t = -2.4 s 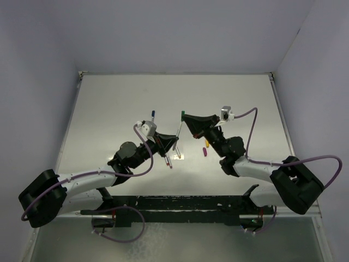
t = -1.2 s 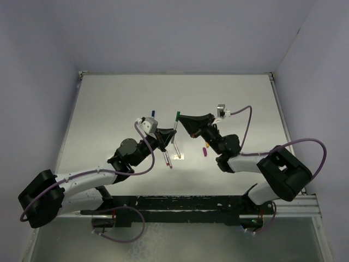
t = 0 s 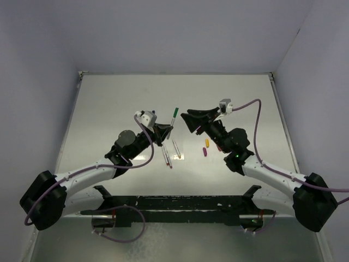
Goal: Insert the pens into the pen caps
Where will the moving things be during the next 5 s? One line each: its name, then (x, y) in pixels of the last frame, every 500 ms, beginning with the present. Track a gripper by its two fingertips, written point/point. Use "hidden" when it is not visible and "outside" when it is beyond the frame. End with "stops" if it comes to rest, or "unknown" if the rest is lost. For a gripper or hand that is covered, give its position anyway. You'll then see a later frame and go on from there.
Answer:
white pen with green tip: (171, 127) (174, 131) (175, 131) (174, 130) (173, 130) (172, 132) (169, 124) (160, 119) (159, 120) (160, 122) (160, 124)
green pen cap: (176, 112) (178, 118) (179, 118) (178, 117) (177, 117) (176, 119) (173, 110) hidden hidden hidden (161, 113)
robot's left gripper: (172, 126)/(172, 126) (175, 131)/(175, 131) (175, 130)/(175, 130) (175, 129)/(175, 129) (176, 128)/(176, 128) (173, 131)/(173, 131) (170, 124)/(170, 124) (161, 118)/(161, 118) (155, 123)/(156, 123) (156, 123)/(158, 123) (155, 118)/(158, 118)
robot's right gripper: (182, 113)/(187, 110) (179, 113)/(184, 111) (179, 114)/(181, 112) (178, 114)/(178, 114) (177, 112)/(177, 112) (175, 112)/(184, 107) (190, 116)/(200, 114) (197, 123)/(208, 123) (196, 126)/(207, 125) stops

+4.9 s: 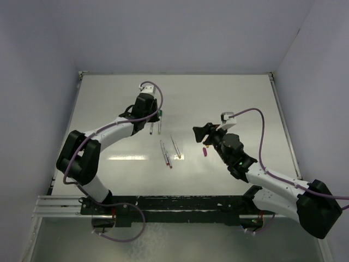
robot's left gripper: (155, 115)/(159, 115) (156, 141)/(160, 142) (157, 152)/(163, 152) (160, 152)/(166, 153) (161, 151)/(166, 152) (158, 155)/(163, 156) (158, 155)/(162, 156) (158, 155)/(161, 156) (158, 157)/(161, 158) (159, 158)/(159, 158) (153, 159)/(153, 159)
robot's right gripper: (194, 127)/(205, 126) (201, 126)/(211, 127) (205, 129)/(216, 130) (205, 129)/(216, 131) (205, 130)/(215, 131) (206, 130)/(216, 132) (208, 132)/(218, 134) (210, 132)/(220, 135) (211, 134)/(221, 136) (212, 133)/(222, 136) (220, 131)/(231, 135)

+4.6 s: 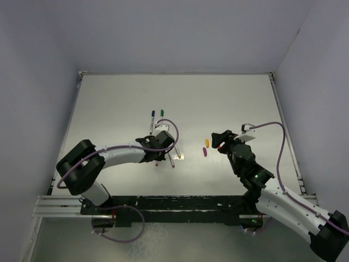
white pen with red tip: (161, 153) (161, 152) (161, 150) (167, 149) (168, 150) (168, 150) (167, 150) (167, 150) (174, 148) (184, 146) (188, 144)
red pen cap: (219, 147) (219, 147) (219, 147) (219, 147) (219, 147) (218, 147) (216, 145) (216, 145) (214, 138) (209, 126) (205, 122)
robot's left gripper: (159, 158)/(159, 158) (154, 157)/(154, 157) (162, 152)/(162, 152) (167, 152)/(167, 152) (168, 152)/(168, 152) (168, 152)/(168, 152) (167, 153)/(167, 153) (167, 153)/(167, 153) (172, 150)/(172, 150) (184, 148)/(184, 148) (188, 147)/(188, 147)
robot's right gripper: (213, 133)/(223, 136) (222, 132)/(234, 136) (219, 142)/(230, 145) (216, 144)/(225, 145) (216, 144)/(222, 145) (217, 144)/(218, 145) (216, 143)/(217, 143) (217, 142)/(217, 143) (216, 124)/(216, 124) (209, 123)/(209, 123) (206, 116)/(206, 116)

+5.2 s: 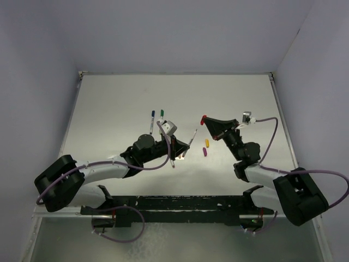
white pen with red tip: (190, 143) (192, 141) (191, 140) (190, 137) (188, 132) (186, 129) (178, 124) (169, 119) (173, 120) stops
red pen cap: (203, 120) (200, 122) (197, 124) (194, 123) (192, 119) (189, 117) (181, 113) (171, 107) (175, 108) (174, 111) hidden
robot's left gripper: (189, 146)/(189, 146) (191, 144)/(191, 144) (191, 142)/(191, 142) (190, 138)/(190, 138) (188, 132)/(188, 132) (186, 129)/(186, 129) (180, 119)/(180, 119) (169, 118)/(169, 118) (174, 121)/(174, 121) (171, 123)/(173, 123) (170, 122)/(174, 122)
robot's right gripper: (204, 117)/(204, 117) (201, 119)/(201, 119) (198, 122)/(198, 122) (194, 121)/(194, 121) (191, 118)/(191, 118) (189, 117)/(189, 116) (181, 125)/(184, 123) (191, 122)/(196, 120) (195, 127)/(201, 126) (195, 129)/(201, 128) (195, 130)/(201, 129)

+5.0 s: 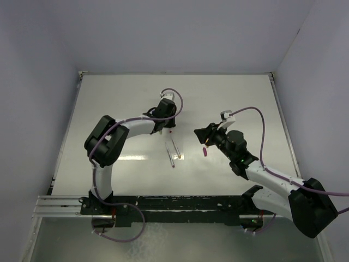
robot's left gripper: (170, 122)/(174, 122) (166, 120)/(171, 120) (164, 149)/(170, 150) (165, 153)/(171, 154) (163, 155)/(169, 156) (161, 158)/(166, 160) (163, 159)/(167, 160) (165, 162)/(165, 162) (164, 164)/(164, 164) (166, 160)/(166, 160) (170, 158)/(170, 158)
robot's right gripper: (195, 130)/(201, 129) (201, 130)/(207, 130) (207, 132)/(213, 133) (207, 136)/(213, 136) (205, 135)/(211, 135) (206, 135)/(211, 135) (206, 135)/(212, 136) (207, 137)/(212, 137) (207, 141)/(213, 142) (205, 148)/(211, 149) (203, 150)/(208, 150)

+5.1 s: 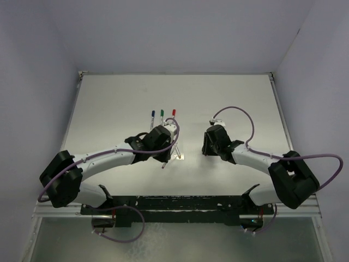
white pen with purple tip: (170, 154) (171, 154) (170, 153) (169, 152) (169, 151) (176, 146) (188, 144) stops
purple pen cap: (205, 152) (205, 152) (204, 153) (202, 155) (201, 153) (199, 135) (197, 125) (196, 122) (195, 124) stops
robot's left gripper: (170, 158)/(170, 158) (170, 158)/(170, 158) (170, 158)/(170, 158) (170, 156)/(170, 156) (167, 155)/(167, 155) (175, 149)/(175, 149) (187, 146)/(187, 146) (189, 145)/(189, 145) stops
robot's right gripper: (203, 149)/(208, 149) (203, 149)/(208, 149) (202, 149)/(206, 149) (201, 149)/(202, 149) (200, 149)/(201, 148) (199, 130)/(200, 130) (198, 121)/(199, 121) (198, 117)/(199, 117) (196, 119)/(197, 119) stops

